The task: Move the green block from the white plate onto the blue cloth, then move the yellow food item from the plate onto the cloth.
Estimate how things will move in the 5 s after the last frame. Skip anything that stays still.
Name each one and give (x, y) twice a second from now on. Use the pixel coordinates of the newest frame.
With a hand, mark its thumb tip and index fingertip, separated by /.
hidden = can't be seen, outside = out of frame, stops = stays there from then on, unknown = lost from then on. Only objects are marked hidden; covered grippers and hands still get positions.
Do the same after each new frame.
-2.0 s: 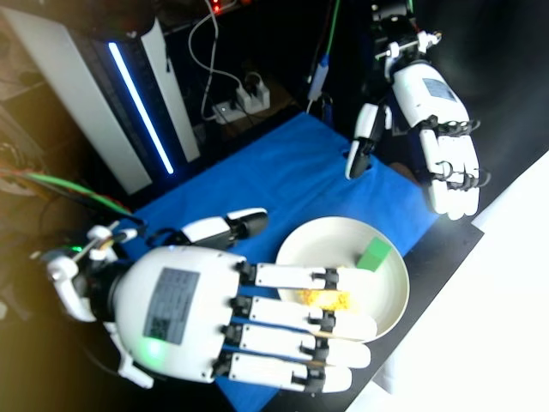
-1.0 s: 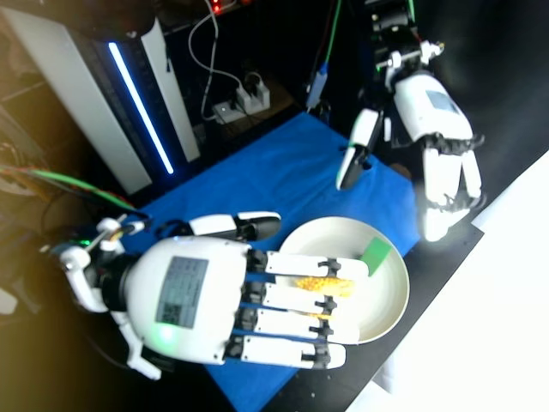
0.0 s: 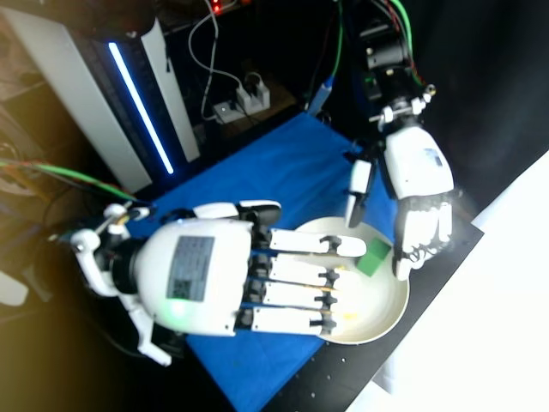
green block: (373, 257) (373, 257) (373, 257) (365, 251) (362, 241) (359, 208) (339, 182) (329, 179) (319, 175) (318, 177) (314, 178)
left robot hand: (280, 209)/(365, 247) (282, 205)/(363, 240) (280, 200)/(362, 239) (283, 199)/(361, 233) (282, 198)/(360, 232) (283, 198)/(360, 231) (281, 195)/(356, 231) (281, 197)/(355, 233) stops
right robot hand: (351, 227)/(401, 279) (345, 233)/(402, 284) (347, 236)/(392, 285) (356, 238)/(372, 264) (354, 227)/(369, 253) (346, 192)/(363, 216) (328, 165)/(336, 185) (319, 163)/(324, 184) (310, 161)/(312, 183) (311, 165)/(314, 189) (305, 163)/(319, 201)

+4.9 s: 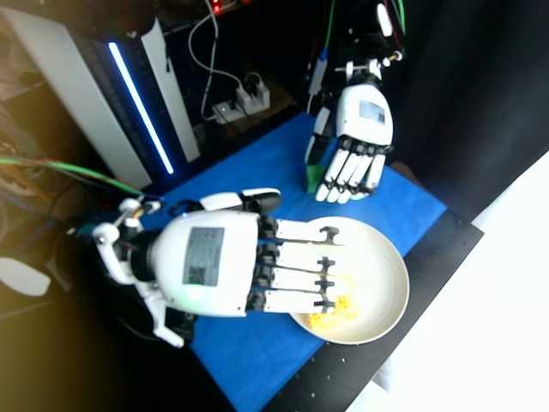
yellow food item: (328, 300) (328, 300) (328, 300) (328, 300) hidden hidden (328, 301) (324, 305) hidden hidden (250, 203)
left robot hand: (280, 197)/(353, 234) (280, 198)/(353, 233) (297, 217)/(380, 258) (304, 246)/(391, 288) (305, 268)/(387, 301) (308, 272)/(384, 295) (307, 276)/(373, 289) (309, 279)/(357, 287) (303, 259)/(351, 270) (272, 235)/(313, 231) (240, 212)/(276, 192)
right robot hand: (308, 165)/(319, 200) (292, 155)/(320, 203) (319, 147)/(378, 183) (338, 142)/(425, 170) (343, 142)/(442, 168) (344, 140)/(443, 164) (341, 139)/(438, 163) (339, 139)/(433, 161) (340, 142)/(431, 170) (341, 145)/(431, 174) (342, 148)/(431, 179)

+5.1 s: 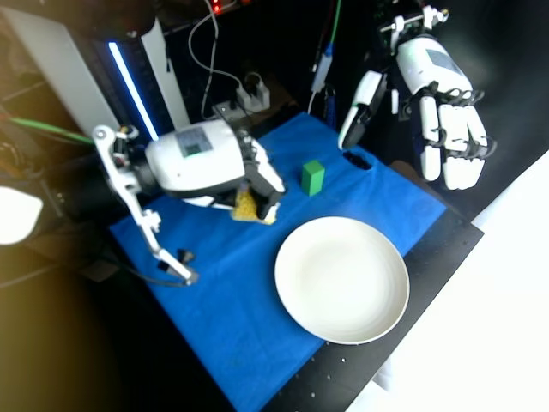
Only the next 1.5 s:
left robot hand: (234, 207)/(269, 185) (236, 195)/(280, 171) (237, 182)/(292, 157) (238, 175)/(299, 148)
right robot hand: (342, 148)/(431, 179) (338, 147)/(426, 179) (334, 146)/(422, 179) (331, 145)/(419, 179)

